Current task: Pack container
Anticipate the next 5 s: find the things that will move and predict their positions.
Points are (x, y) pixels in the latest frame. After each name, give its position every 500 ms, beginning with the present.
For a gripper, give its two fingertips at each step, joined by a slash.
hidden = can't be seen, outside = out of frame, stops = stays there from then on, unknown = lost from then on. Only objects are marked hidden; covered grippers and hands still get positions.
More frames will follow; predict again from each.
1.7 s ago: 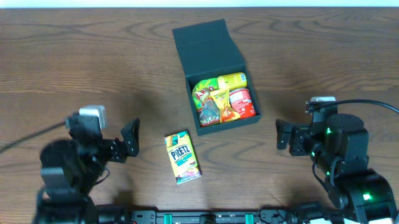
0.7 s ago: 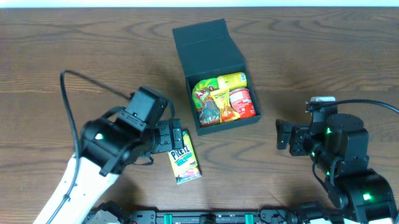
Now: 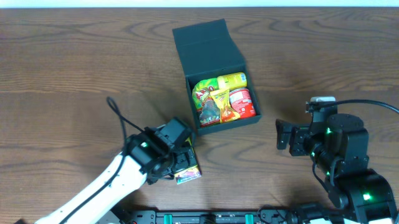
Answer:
green Pretz snack box: (183, 157) (183, 157) (183, 157) (183, 157) (183, 157) (182, 157) (181, 157) (180, 156) (176, 146) (174, 125) (188, 97)
robot's left gripper: (162, 171)/(191, 159) (169, 162)/(197, 153) (167, 163)/(195, 153) (168, 161)/(195, 152) (171, 158)/(197, 150) (168, 162)/(195, 153) (172, 160)/(192, 153) (171, 159)/(188, 154) (165, 157)/(182, 153) (162, 127)/(181, 123) (177, 96)/(196, 94)

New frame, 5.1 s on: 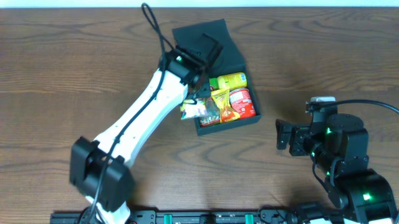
green Pretz snack box: (191, 92) (203, 91) (207, 96) (209, 99) (206, 101) stops
robot's left gripper: (180, 92)/(200, 90) (194, 91)/(212, 90) (198, 95)/(215, 93) (197, 102)/(216, 98) (195, 105)/(215, 101) (194, 98)/(215, 95) (194, 92)/(213, 89) (212, 91)/(212, 91) (211, 94)/(211, 94) (204, 98)/(205, 98) (202, 102)/(202, 102)

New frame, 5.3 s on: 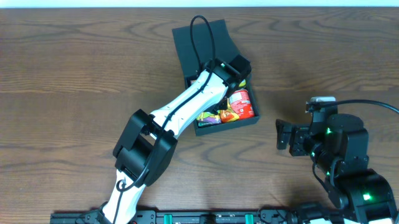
robot's left gripper: (201, 106)/(201, 106) (215, 105)/(215, 105) (225, 89)/(225, 89) (228, 84)/(228, 84) (223, 85)/(223, 85) (216, 88)/(216, 88) (218, 86)/(219, 86) (221, 77)/(222, 77) (191, 70)/(191, 70) (141, 101)/(142, 101) (112, 132)/(145, 128)

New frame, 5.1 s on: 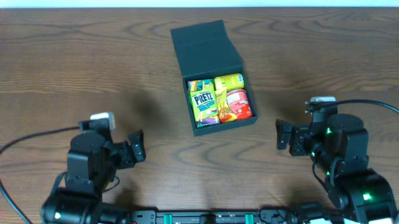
green Pretz snack box: (203, 103) (203, 103) (203, 103) (203, 103) (203, 103) (203, 103) (203, 103) (203, 103) (204, 103) (205, 112) (203, 123)
dark green box with hinged lid: (213, 78) (213, 78) (213, 78) (213, 78) (213, 78) (213, 78) (213, 78) (213, 78) (213, 78) (211, 85) (214, 96)
small yellow bottle: (229, 82) (229, 82) (229, 82) (229, 82) (229, 82) (229, 82) (229, 82) (229, 82) (229, 82) (228, 88) (230, 102)
small red can: (239, 105) (239, 105) (239, 105) (239, 105) (239, 105) (239, 105) (239, 105) (239, 105) (239, 105) (240, 110) (239, 126)
yellow-orange snack packet: (224, 106) (224, 106) (224, 106) (224, 106) (224, 106) (224, 106) (224, 106) (224, 106) (224, 106) (226, 113) (223, 127)
robot's left gripper: (110, 136)/(142, 131) (106, 146)/(137, 143) (97, 153)/(129, 148) stops
robot's right gripper: (278, 121)/(313, 120) (278, 121)/(313, 120) (278, 121)/(313, 120) (277, 116)/(310, 121) (258, 91)/(284, 96) (253, 95)/(278, 92) (253, 96)/(275, 91) (251, 97)/(268, 92) (250, 99)/(257, 96) (252, 104)/(252, 104) (249, 120)/(249, 120)

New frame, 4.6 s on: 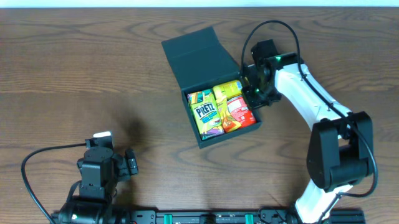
green Pretz snack box: (206, 114) (202, 125) (199, 146) (199, 143) (199, 141) (198, 139) stops
dark green box with hinged lid: (211, 88) (214, 98) (213, 116) (215, 114) (215, 113) stops
small yellow bottle: (228, 90) (231, 105) (229, 124) (230, 124) stops
small red can: (241, 112) (238, 130) (236, 151) (236, 150) stops
yellow-orange snack packet: (226, 115) (223, 129) (220, 150) (219, 148) stops
robot's right gripper: (251, 106)/(251, 106) (251, 126)/(251, 126) (248, 146)/(248, 146) (248, 146)/(248, 146) (247, 145)/(247, 145) (237, 142)/(260, 145) (239, 141)/(269, 144) (273, 123)/(273, 123) (282, 98)/(282, 98) (276, 101)/(276, 101) (274, 94)/(274, 94)

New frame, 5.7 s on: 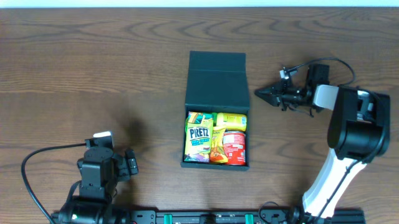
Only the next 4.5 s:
dark green box with hinged lid: (216, 111) (216, 111) (215, 108) (215, 105) (215, 110) (216, 136) stops
robot's right gripper: (257, 93)/(257, 93) (242, 86)/(242, 86) (239, 76)/(239, 76) (238, 71)/(238, 71) (241, 57)/(241, 57) (246, 61)/(246, 61) (244, 82)/(244, 82) (241, 105)/(241, 105) (253, 140)/(253, 140) (238, 175)/(238, 175)

